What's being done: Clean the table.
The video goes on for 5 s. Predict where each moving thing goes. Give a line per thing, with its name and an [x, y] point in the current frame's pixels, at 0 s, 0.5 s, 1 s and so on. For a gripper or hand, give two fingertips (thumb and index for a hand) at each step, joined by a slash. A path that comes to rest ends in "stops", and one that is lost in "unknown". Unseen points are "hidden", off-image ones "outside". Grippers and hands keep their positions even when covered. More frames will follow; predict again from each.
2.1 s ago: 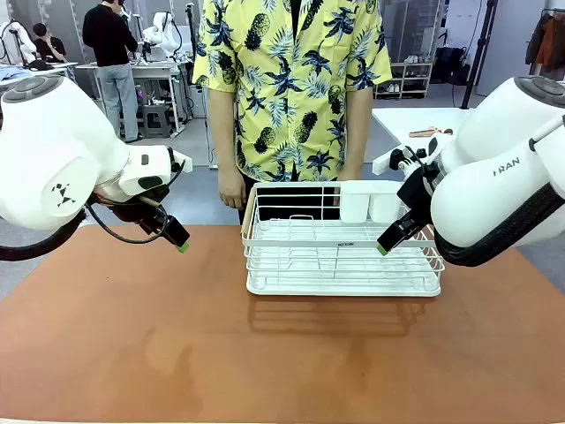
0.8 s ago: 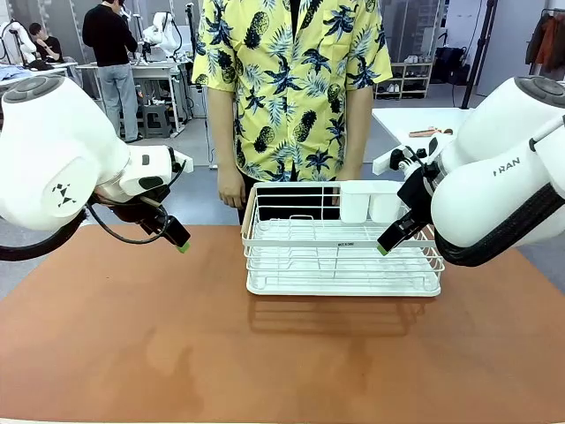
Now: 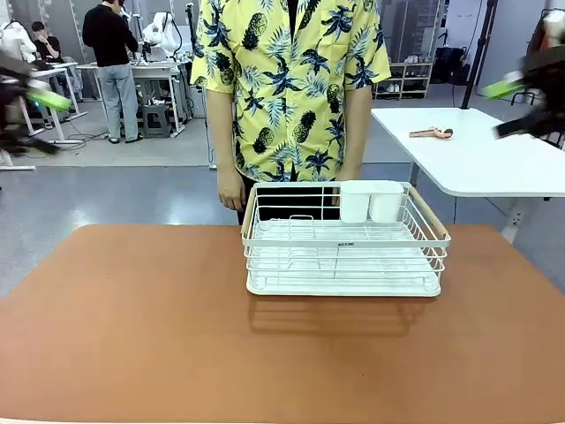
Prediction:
pink-handled lint roller: [434, 132] [434, 132] [434, 132] [434, 132] [434, 132] [435, 132] [440, 125] [414, 116] [369, 122] [328, 125] [288, 128]
hand on the left: [244, 204]/[240, 210] [243, 204]/[240, 210] [241, 205]/[237, 211] [245, 215]/[238, 221] [284, 210]/[278, 217] [340, 194]/[332, 203] [353, 185]/[346, 195] [341, 167]/[334, 175] [324, 153]/[317, 159] [301, 145]/[294, 151] [279, 137]/[272, 142]
hand on the right: [335, 201]/[340, 208] [334, 200]/[339, 207] [331, 199]/[335, 206] [347, 174]/[354, 180] [380, 144]/[391, 143] [412, 126]/[422, 126] [430, 124]/[434, 127] [418, 110]/[420, 119] [379, 110]/[382, 121] [339, 111]/[341, 122] [299, 112]/[300, 123]
robot's left gripper: [71, 114]/[66, 154] outside outside outside stops
robot's right gripper: [489, 136]/[481, 101] outside outside outside stops

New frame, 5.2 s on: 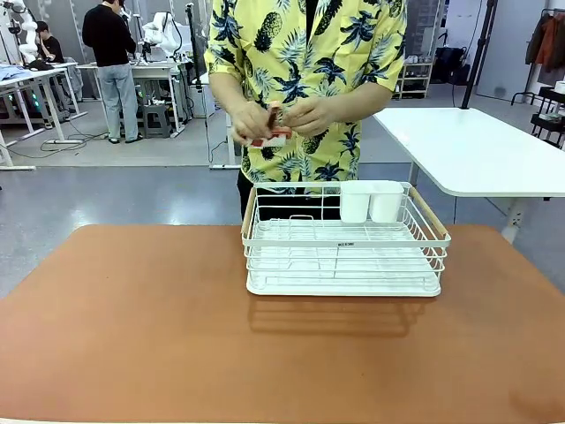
pink-handled lint roller: [272, 129] [228, 135] [184, 140] [139, 146] [132, 150] [120, 151] [110, 151] [104, 152] [100, 154] stops
hand on the left: [270, 133]/[263, 139] [226, 136]/[217, 144] [182, 138]/[170, 150] [139, 140]/[124, 155] [132, 145]/[115, 160] [120, 146]/[104, 162] [110, 145]/[94, 161] [104, 147]/[89, 162] [100, 148]/[86, 164] stops
hand on the right: [282, 112]/[283, 123] [316, 139]/[318, 149] [350, 165]/[353, 176] [383, 192]/[388, 202] [372, 193]/[377, 203] [357, 194]/[362, 204] stops
robot's left gripper: outside outside outside outside outside outside [21, 80]/[1, 131] [52, 100]/[30, 148] [71, 105]/[49, 152] [82, 123]/[60, 166] [84, 132]/[71, 158]

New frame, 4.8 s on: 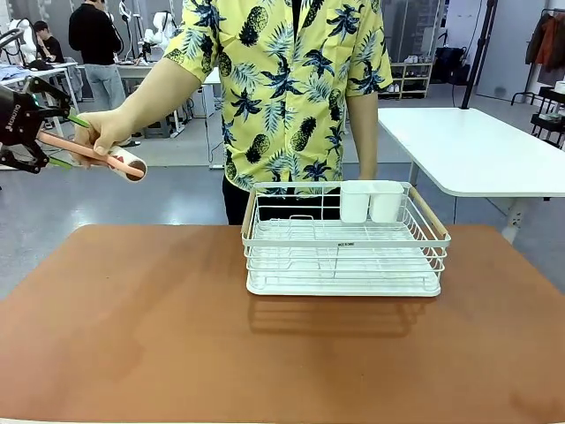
hand on the left: [100, 152]/[86, 166] [100, 153]/[86, 167] [98, 148]/[84, 164] [88, 115]/[75, 128] [169, 165]/[160, 174] [229, 214]/[223, 219] [233, 218]/[227, 224] [236, 217]/[230, 223] [235, 216]/[229, 223] [235, 216]/[229, 223] [239, 213]/[240, 224]
hand on the right: [359, 196]/[364, 206] [358, 196]/[363, 206] [358, 196]/[362, 206] [356, 196]/[360, 206] [351, 199]/[354, 208] [341, 204]/[343, 213] [336, 207]/[338, 216] [336, 207]/[339, 216] [335, 208]/[337, 216] [335, 208]/[337, 216] [413, 196]/[429, 203]
robot's left gripper: [84, 127]/[67, 162] [82, 138]/[76, 152] stops

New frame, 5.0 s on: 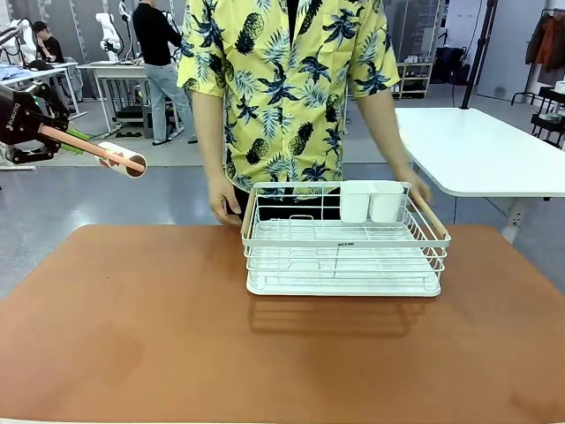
pink-handled lint roller: [102, 153] [102, 153] [102, 153] [102, 153] [102, 153] [102, 153] [103, 160] [116, 177] [136, 196] [157, 208] [217, 216]
white wire dish rack: [343, 241] [343, 238] [338, 215] [322, 162] [318, 156] [285, 150] [258, 144] [259, 141] [271, 141] [278, 142] [276, 144]
hand on the left: [239, 213]/[240, 224] [263, 214]/[242, 236] [261, 198]/[239, 216] [252, 155]/[235, 169] [250, 150]/[235, 165] [224, 146]/[210, 159] [206, 137]/[191, 150] [208, 134]/[194, 146] [218, 135]/[205, 146] [223, 136]/[211, 147] [221, 138]/[210, 149]
hand on the right: [413, 196]/[429, 203] [409, 211]/[425, 225] [402, 197]/[417, 209] [383, 160]/[398, 170] [380, 154]/[393, 165] [346, 146]/[357, 157] [320, 140]/[331, 151] [321, 138]/[332, 149] [330, 139]/[341, 150] [335, 140]/[347, 152] [333, 142]/[345, 154]
robot's left gripper: [82, 138]/[77, 148] [82, 138]/[77, 148] [82, 138]/[77, 148] [82, 138]/[77, 148] [82, 138]/[77, 148] [82, 138]/[77, 148] [83, 137]/[76, 145] [127, 184]/[120, 187] [132, 179]/[124, 183] [141, 190]/[134, 194] [224, 200]/[217, 204]

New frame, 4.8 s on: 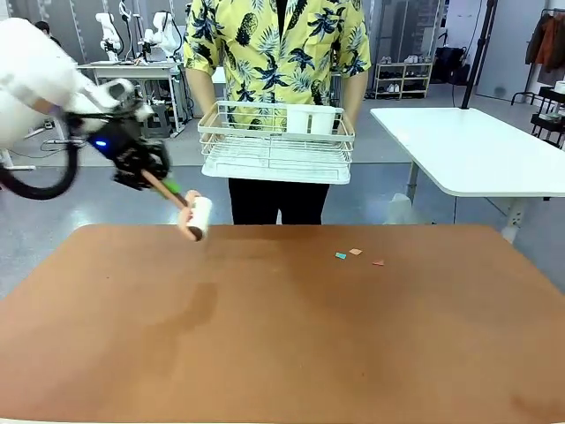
pink-handled lint roller: [185, 208] [266, 228] [279, 240] [288, 241] [322, 243] [388, 249] [387, 242] [280, 192] [163, 163] [93, 212] [73, 243]
white wire dish rack: [276, 143] [275, 145] [277, 146] [277, 147] [276, 147] [276, 148] [276, 148] [275, 148] [272, 147] [266, 145] [259, 145]
teal paper scrap: [341, 255] [341, 255] [341, 255] [341, 255] hidden hidden hidden hidden [175, 188] [108, 236] [89, 263]
red paper scrap: [378, 263] [378, 263] [378, 263] [378, 263] [378, 263] [403, 252] [397, 244] [291, 203] [177, 181] [109, 226] [89, 252]
hand on the left: [222, 137]/[210, 148] [221, 139]/[209, 150] [222, 140]/[210, 151] [222, 140]/[211, 152] [222, 140]/[210, 152] [222, 140]/[210, 152] [221, 140]/[209, 152] [220, 140]/[209, 152] [216, 140]/[204, 152] [209, 140]/[197, 152] [203, 141]/[191, 153]
hand on the right: [334, 141]/[345, 153] [333, 143]/[344, 155] [333, 144]/[344, 155] [334, 144]/[345, 156] [333, 145]/[344, 156] [333, 145]/[344, 156] [332, 145]/[344, 156] [331, 144]/[343, 156] [330, 143]/[341, 155] [326, 142]/[337, 155] [321, 143]/[333, 155]
robot's left gripper: [179, 192]/[172, 196] [261, 213]/[254, 217] [275, 224]/[268, 228] [276, 225]/[269, 229] [307, 229]/[300, 232] [393, 237]/[386, 241] [389, 230]/[381, 234] [286, 165]/[277, 166] [168, 137]/[157, 134] [90, 195]/[75, 193] [72, 221]/[58, 220]

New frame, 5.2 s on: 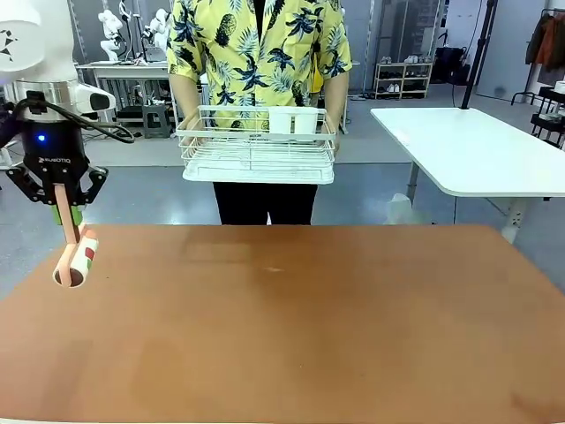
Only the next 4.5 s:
pink-handled lint roller: [74, 245] [75, 243] [75, 243] [75, 243] [75, 243] [75, 243] [75, 243] [75, 243] [78, 247] [100, 240]
white wire dish rack: [257, 145] [247, 151] [258, 169] [280, 215] [279, 232] [278, 246] stops
hand on the left: [201, 141]/[189, 154] [193, 144]/[180, 158] [197, 159]/[183, 175] [203, 191]/[188, 208] [196, 201]/[184, 215] [200, 210]/[190, 219] [239, 211]/[235, 217] [245, 212]/[241, 218] [204, 208]/[199, 215] [206, 207]/[201, 213]
hand on the right: [320, 143]/[332, 155] [307, 144]/[320, 156] [316, 155]/[329, 169] [348, 191]/[363, 207] [364, 206]/[375, 217] [374, 215]/[380, 222] [357, 202]/[361, 210] [334, 201]/[338, 209] [303, 197]/[307, 207] [300, 196]/[304, 206]
robot's left gripper: [74, 222]/[60, 221] [75, 220]/[61, 219] [74, 220]/[61, 219] [74, 220]/[61, 219] [74, 220]/[61, 219] [74, 220]/[61, 219] [74, 220]/[61, 219] [74, 220]/[61, 219] [74, 220]/[61, 219] [92, 223]/[81, 226]

